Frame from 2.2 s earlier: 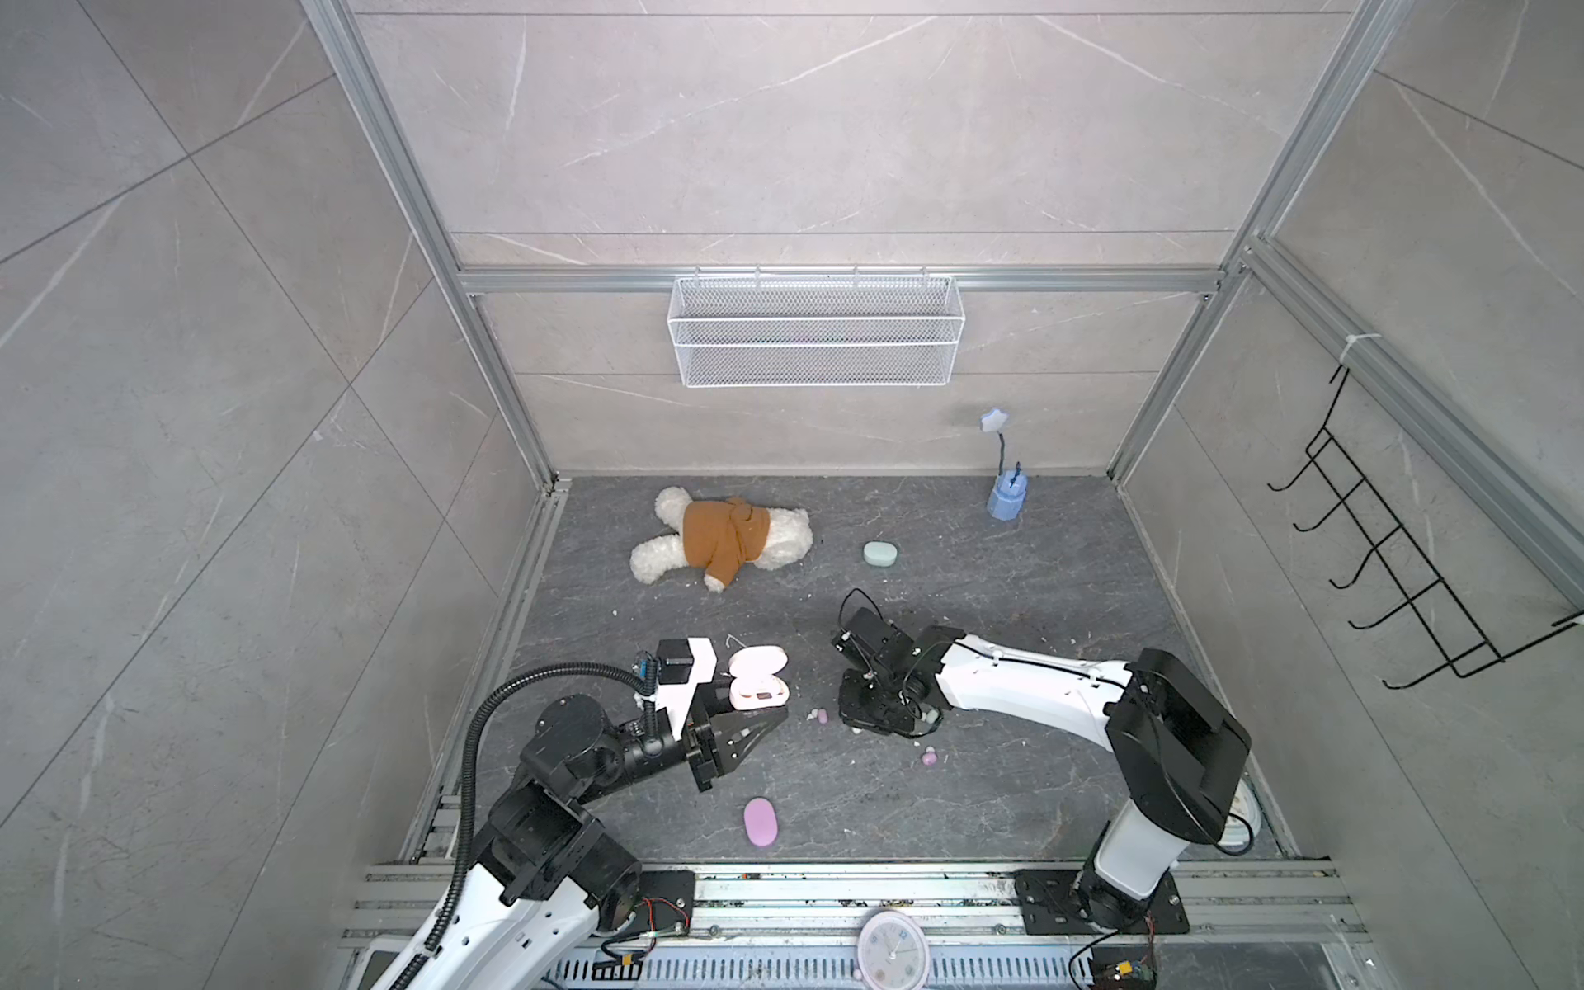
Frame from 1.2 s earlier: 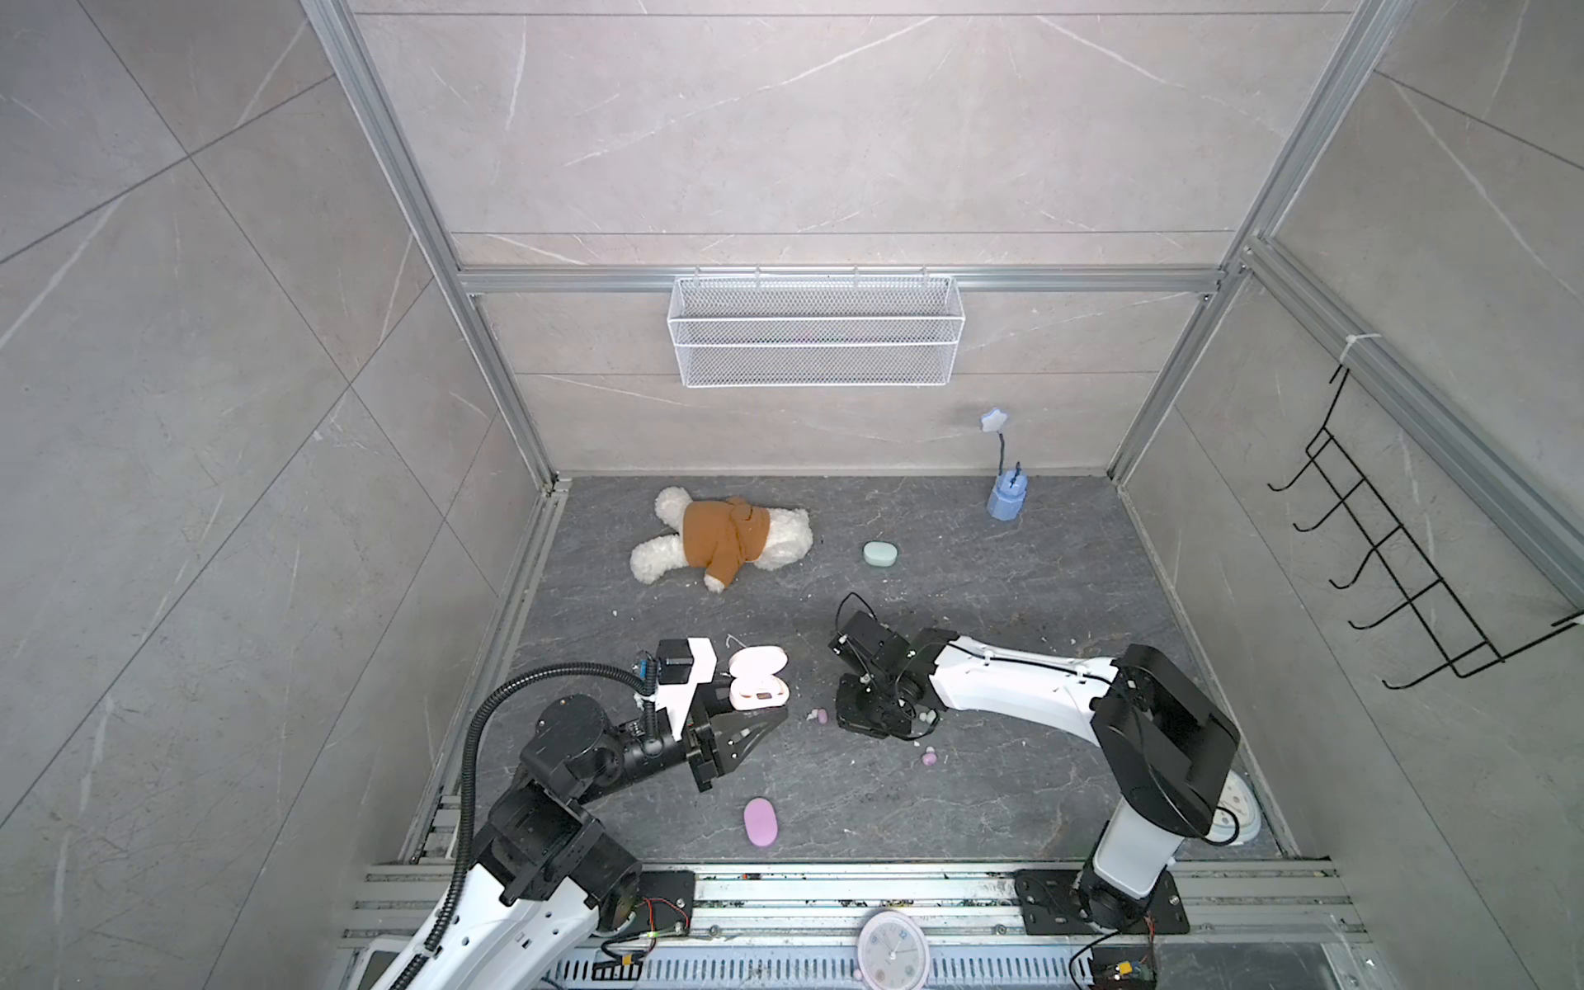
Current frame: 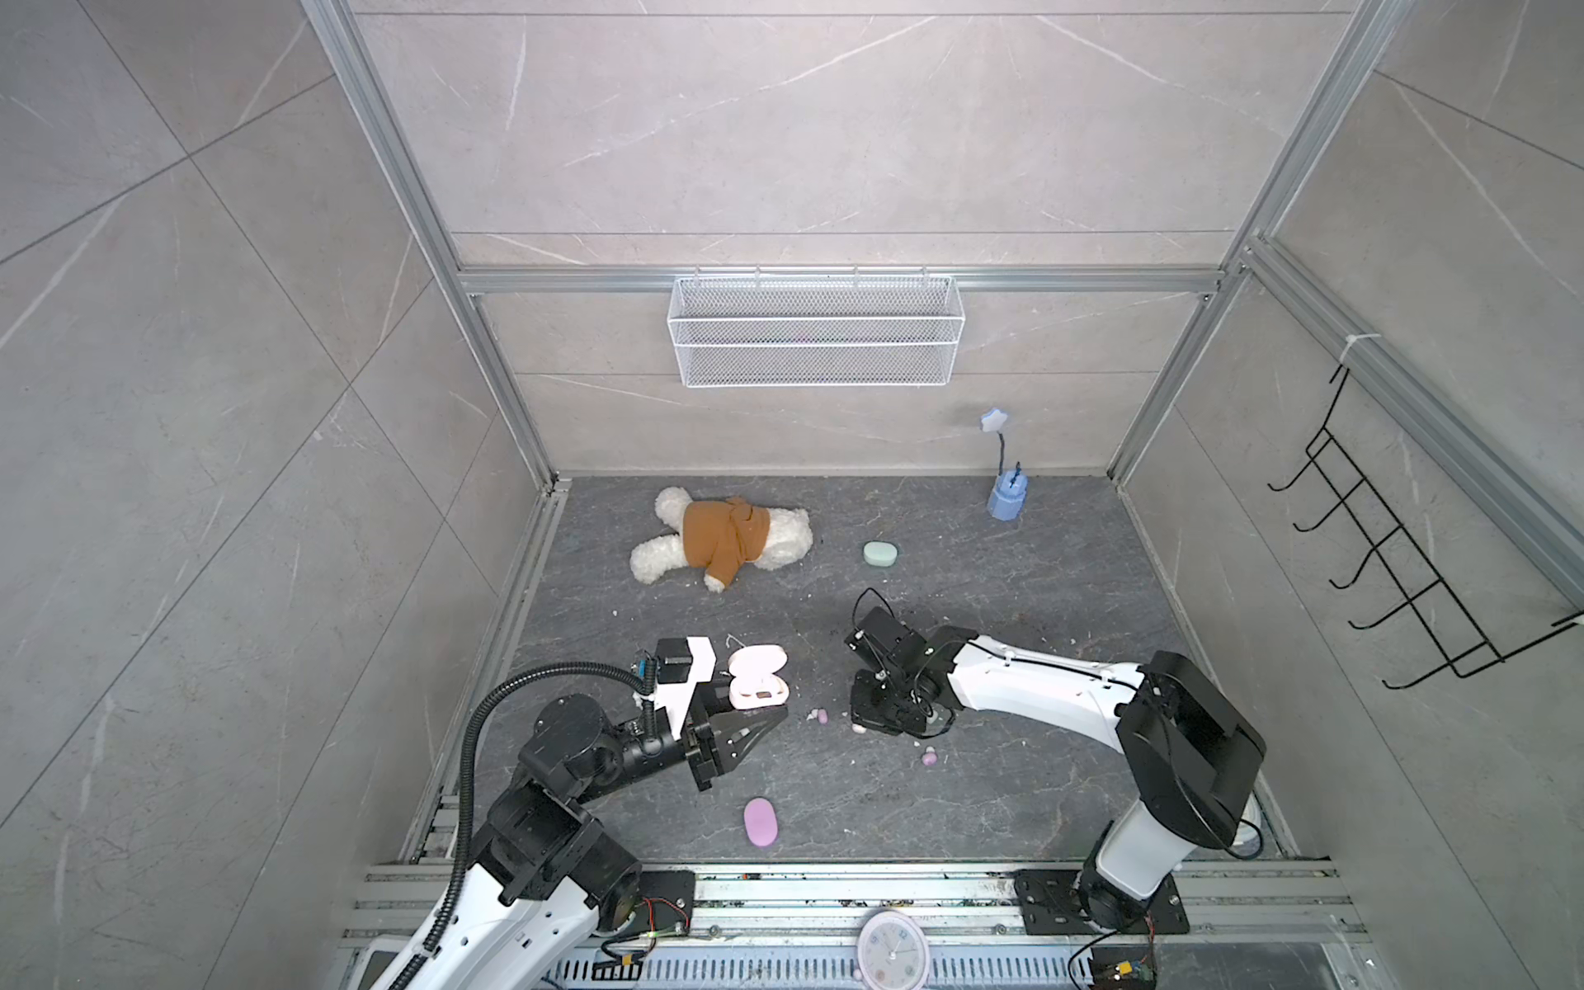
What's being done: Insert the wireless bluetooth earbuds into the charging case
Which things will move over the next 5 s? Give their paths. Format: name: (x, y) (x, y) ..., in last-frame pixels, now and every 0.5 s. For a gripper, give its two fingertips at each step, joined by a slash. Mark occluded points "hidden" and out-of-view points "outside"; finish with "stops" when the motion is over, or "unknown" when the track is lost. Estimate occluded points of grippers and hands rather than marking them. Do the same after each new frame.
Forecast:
pale pink charging case: (757, 676) (758, 675) (760, 673) (760, 673) (760, 673) (758, 673) (757, 673) (758, 673) (759, 671) (785, 648) (829, 616)
pale pink earbud: (859, 728) (860, 726) (861, 723) (861, 723) (864, 725) (864, 725) (864, 725) (864, 725) (866, 725) hidden (903, 658)
left gripper: (787, 713)/(782, 691) (788, 710)/(783, 688) (789, 710)/(784, 688) (789, 708)/(785, 686) (789, 708)/(785, 686) (788, 710)/(783, 687) (787, 710)/(782, 688) (788, 709)/(783, 687) (789, 706)/(784, 684) (812, 680)/(808, 658) (854, 652)/(849, 630)
right gripper: (854, 718)/(871, 728) (851, 715)/(871, 725) (851, 708)/(871, 718) (844, 706)/(869, 713) (846, 715)/(871, 720) (848, 719)/(871, 722) (850, 721)/(871, 723) (853, 723)/(871, 723) (858, 723)/(871, 723) (873, 698)/(884, 704) (899, 647)/(905, 657)

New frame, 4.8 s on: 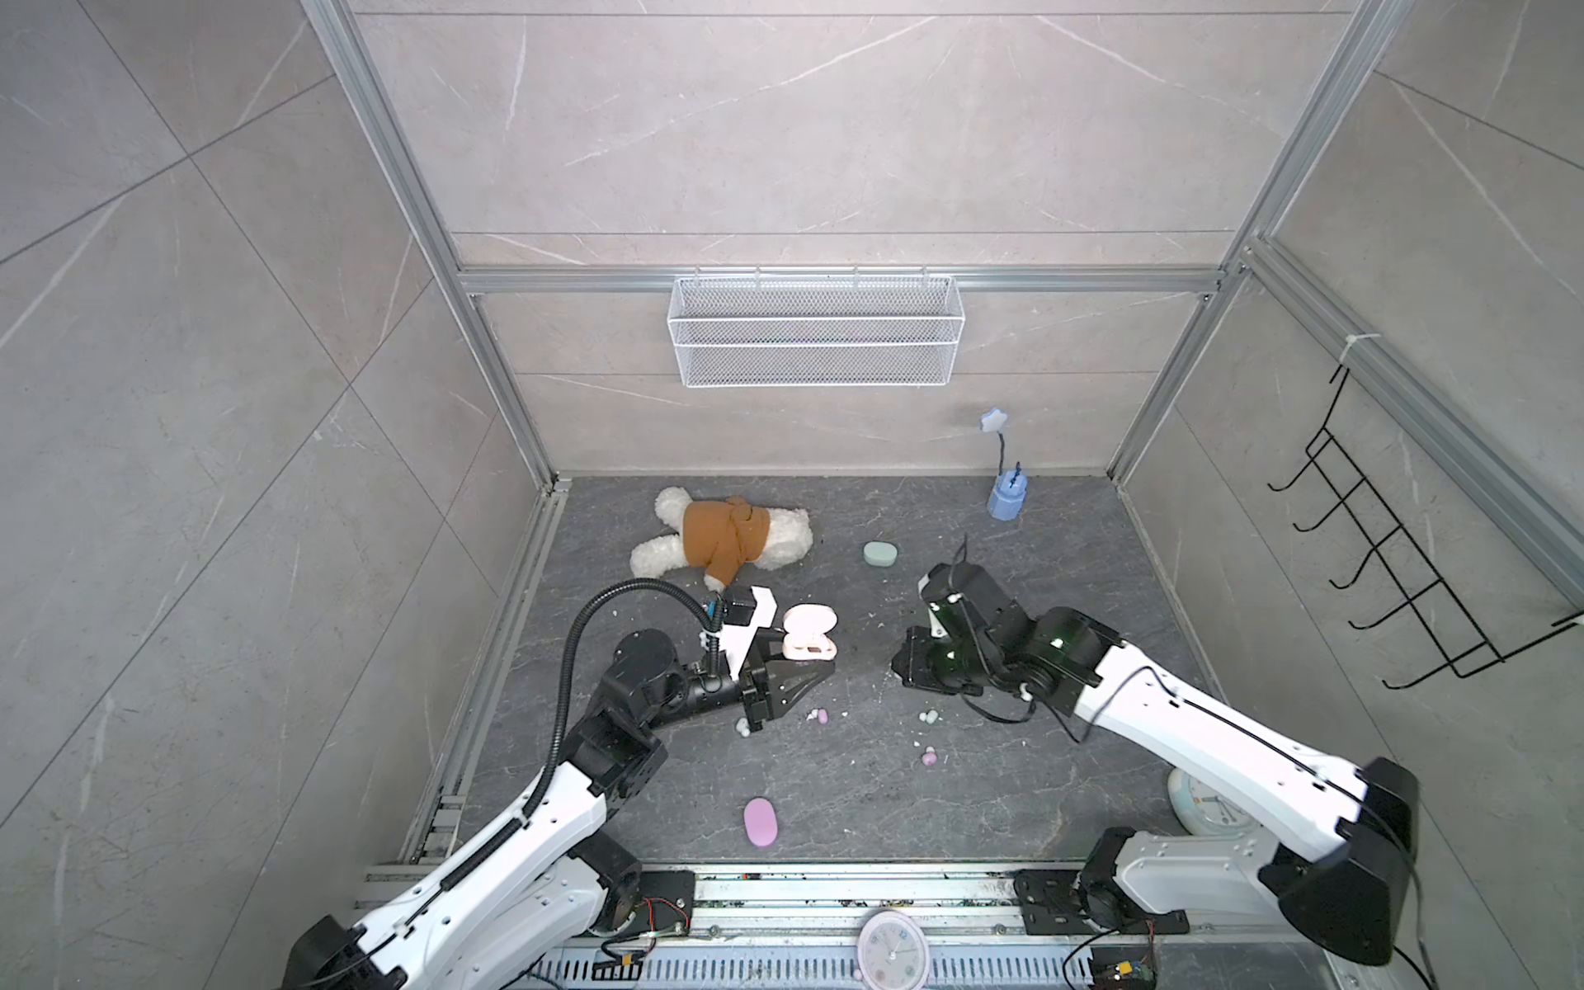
pale pink charging case: (809, 631) (851, 599) (873, 603) (891, 608) (889, 607) (888, 608) (890, 609) (891, 609) (891, 609) (892, 616) (892, 632)
pale pink earbud: (894, 676) (913, 639) (901, 615) (887, 596) hidden hidden hidden hidden (894, 619) (894, 621) hidden
left gripper: (834, 666)/(829, 643) (876, 636)/(871, 614) (897, 640)/(892, 618) (915, 643)/(908, 621) (914, 643)/(908, 621) (913, 643)/(908, 621) (915, 645)/(908, 623) stops
right gripper: (891, 668)/(898, 678) (908, 624)/(913, 634) (897, 604)/(901, 614) (883, 591)/(885, 600) (870, 598)/(873, 608) (870, 601)/(873, 611) (873, 601)/(875, 611) (883, 589)/(885, 599) (892, 572)/(895, 582) (891, 578)/(894, 588) (895, 610)/(898, 621)

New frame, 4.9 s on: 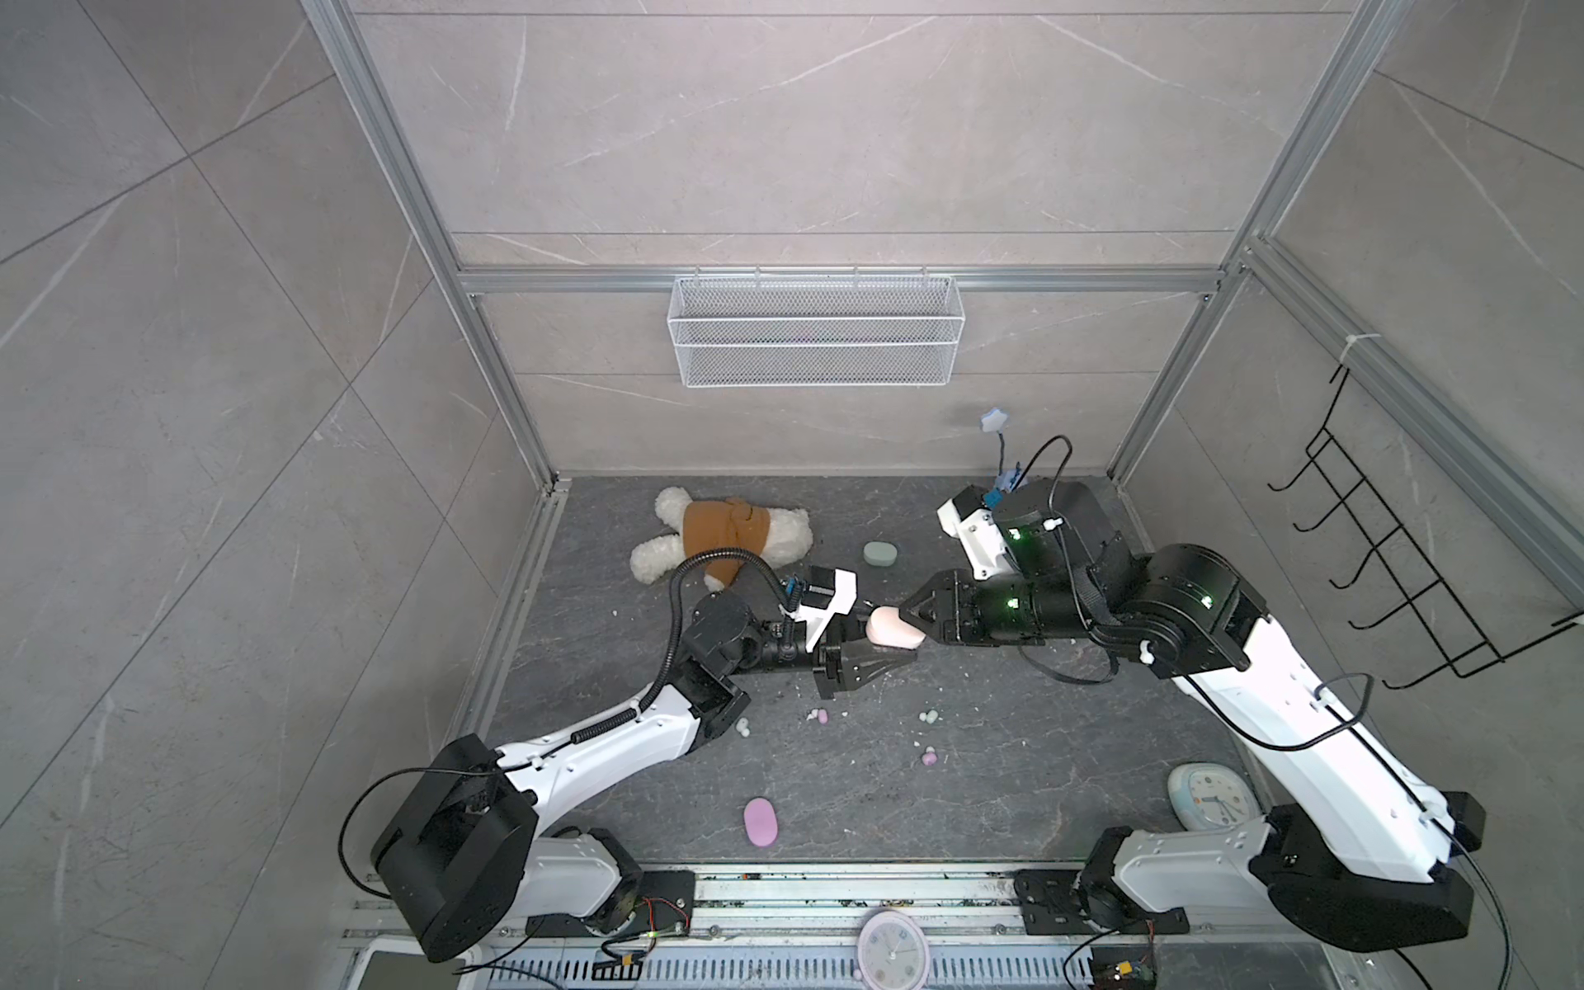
pale pink charging case: (894, 629) (884, 647) (877, 660) (874, 663) (874, 663) (933, 659) (1033, 658) (1070, 669) (1074, 678) (1074, 678) hidden
left gripper: (916, 653)/(913, 631) (902, 674)/(902, 651) (893, 687)/(895, 665) (891, 691)/(894, 668) (888, 691)/(894, 668) (875, 689)/(859, 669) (842, 675)/(818, 674) (829, 669)/(806, 672) (823, 665)/(800, 669) (799, 646)/(775, 648) (795, 640)/(769, 641)
right gripper: (898, 606)/(901, 616) (880, 626)/(885, 638) (864, 642)/(872, 657) (851, 651)/(861, 671) (849, 653)/(859, 671) (911, 645)/(932, 664) (1013, 642)/(1044, 667) (1047, 649)/(1084, 680) (1043, 650)/(1086, 685) (978, 596)/(1002, 601) (918, 564)/(942, 567)

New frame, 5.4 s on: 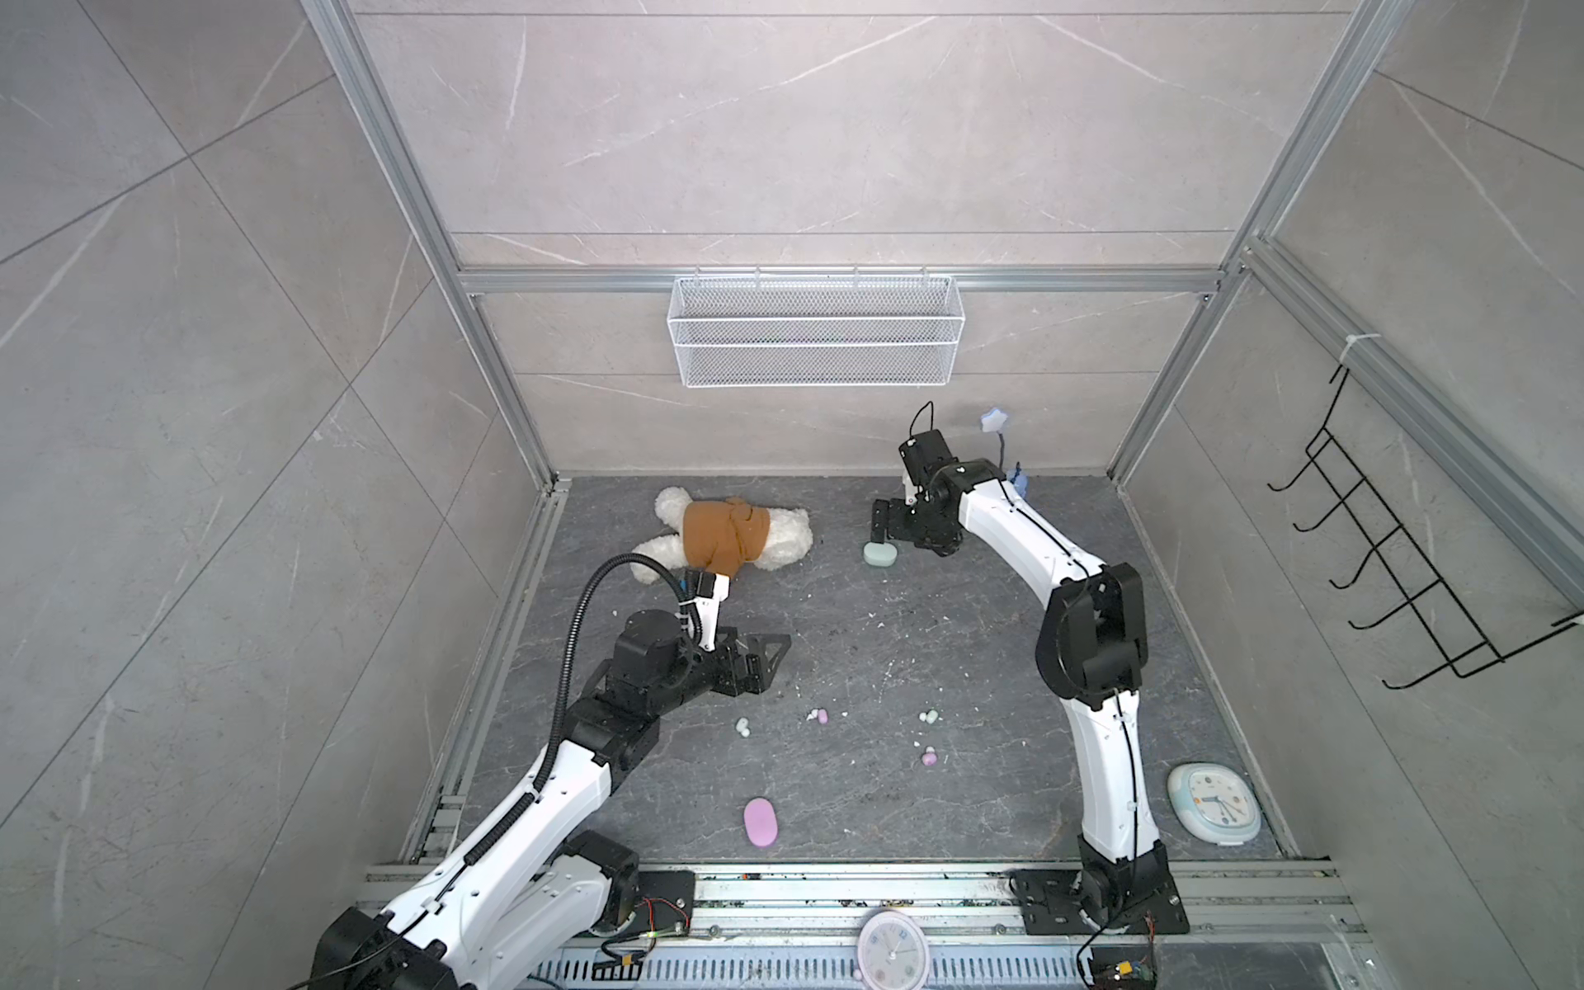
mint green charging case: (879, 552) (879, 552) (879, 552) (879, 552) (879, 552) (879, 552) (879, 550) (883, 553) (899, 619) (901, 669) (886, 676)
left gripper: (792, 636)/(765, 636) (790, 634)/(763, 634) (789, 633)/(761, 633) (788, 632)/(760, 632) (787, 631)/(760, 631) (788, 632)/(761, 631) (791, 633)/(764, 630) (800, 635)/(775, 631) (838, 666)/(817, 653) (869, 715)/(852, 697) (885, 714)/(871, 689)
right gripper: (874, 540)/(898, 542) (862, 542)/(898, 547) (860, 546)/(898, 551) (859, 551)/(898, 556) (860, 554)/(898, 559) (861, 554)/(898, 559) (862, 552)/(897, 554) (866, 553)/(900, 556) (879, 613)/(911, 624) (882, 659)/(909, 676) (868, 666)/(896, 681)

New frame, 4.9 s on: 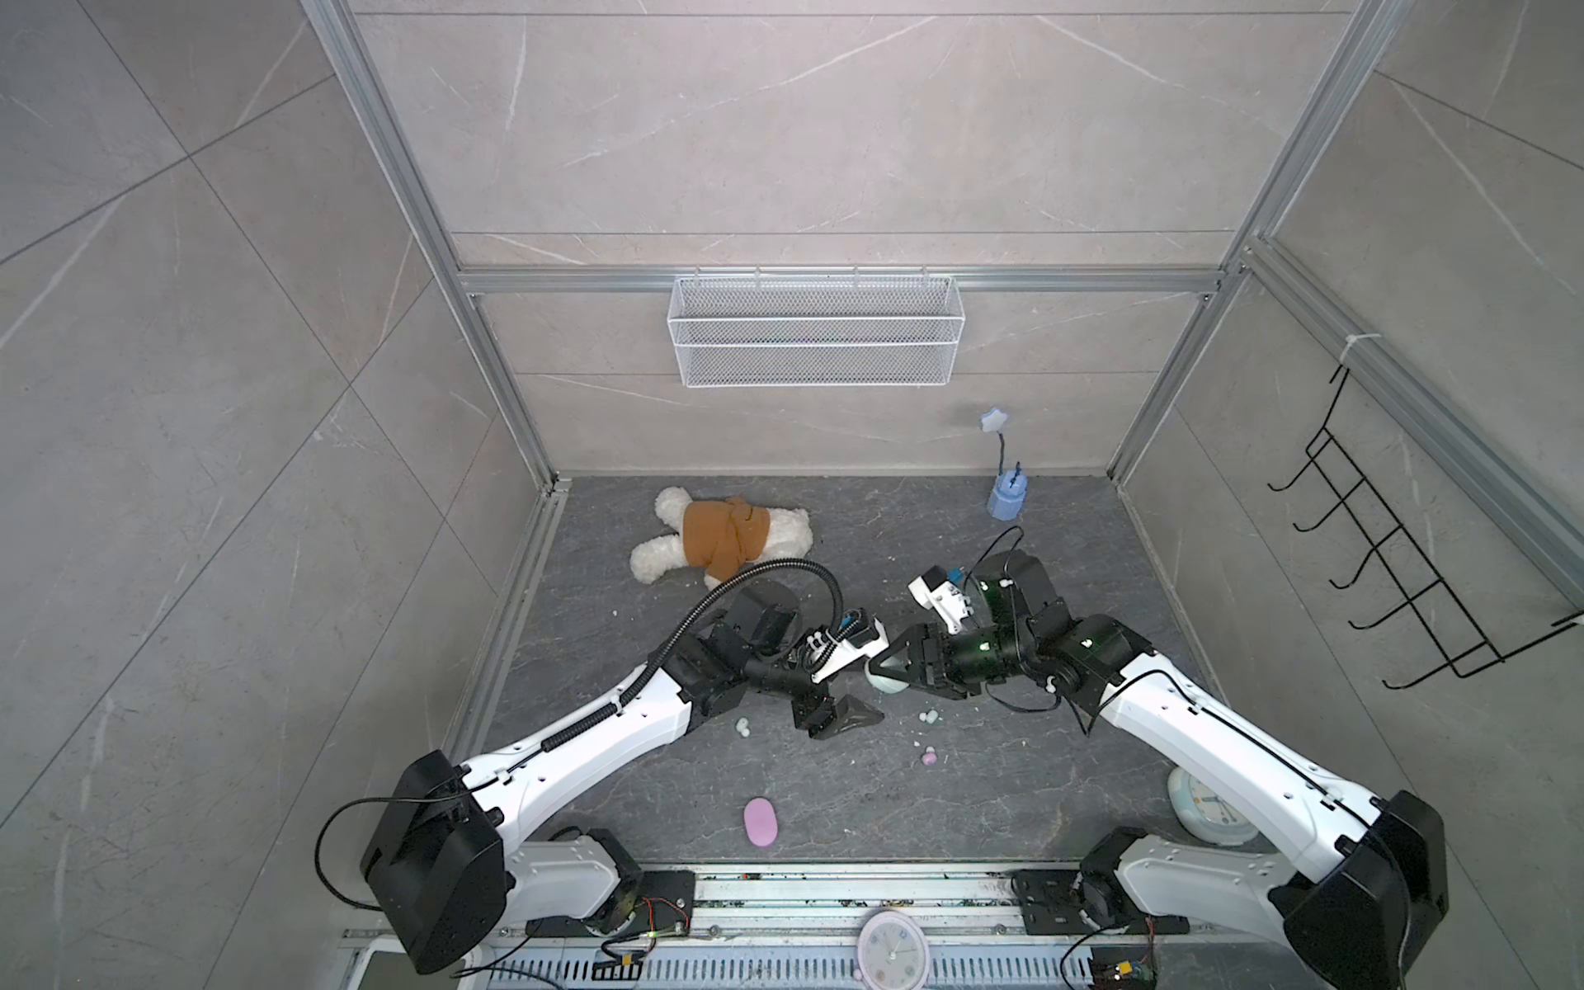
left gripper: (884, 715)/(869, 691) (891, 708)/(884, 678) (891, 708)/(889, 680) (892, 706)/(892, 681) (896, 706)/(896, 682) (899, 709)/(898, 684) (900, 711)/(898, 687) (901, 714)/(901, 689) (903, 718)/(901, 693) (902, 721)/(900, 697) (896, 728)/(894, 705)
right gripper: (869, 666)/(896, 681) (864, 668)/(894, 683) (866, 668)/(897, 685) (866, 668)/(900, 687) (867, 669)/(903, 690) (875, 670)/(906, 690) (891, 667)/(908, 681) (901, 678)/(908, 688) (893, 693)/(898, 703) (902, 672)/(910, 684) (908, 663)/(916, 676)

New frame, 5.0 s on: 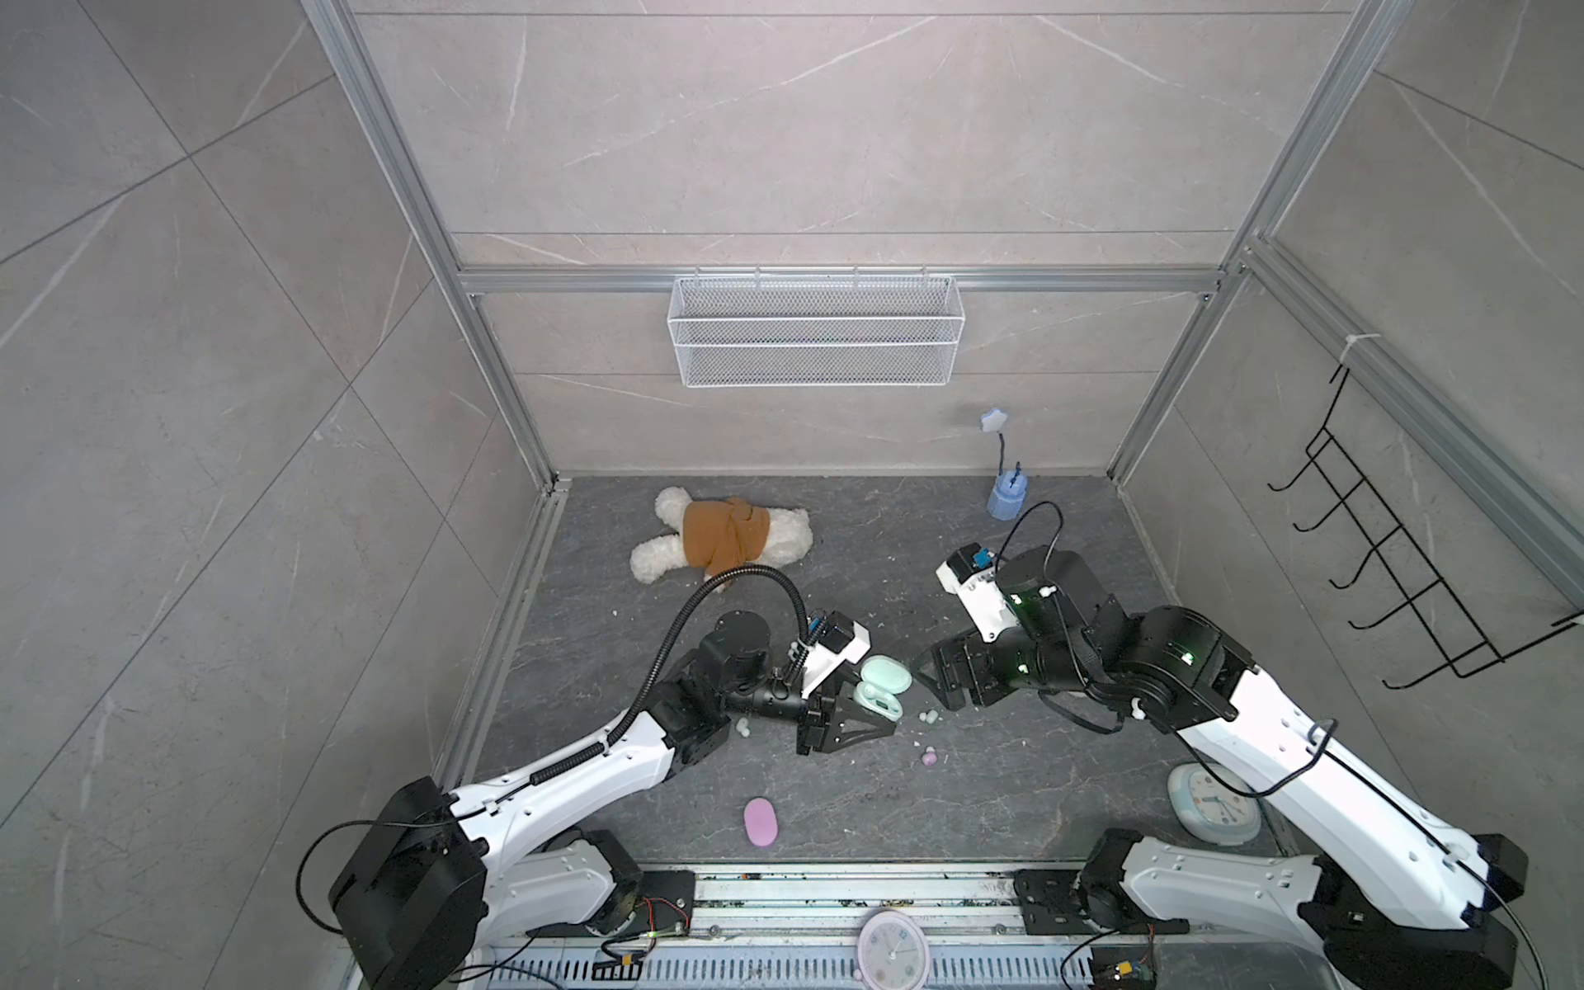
mint green charging case: (881, 688) (855, 687) (832, 691) stops
left gripper: (896, 728)/(894, 705) (874, 729)/(872, 706) (854, 730)/(849, 708) stops
right gripper: (908, 663)/(916, 676) (910, 679)/(923, 692) (901, 700)/(931, 720) (895, 697)/(933, 720) (888, 693)/(936, 720) (882, 689)/(928, 718) (881, 685)/(925, 714) (888, 684)/(929, 711) (885, 679)/(922, 704) stops

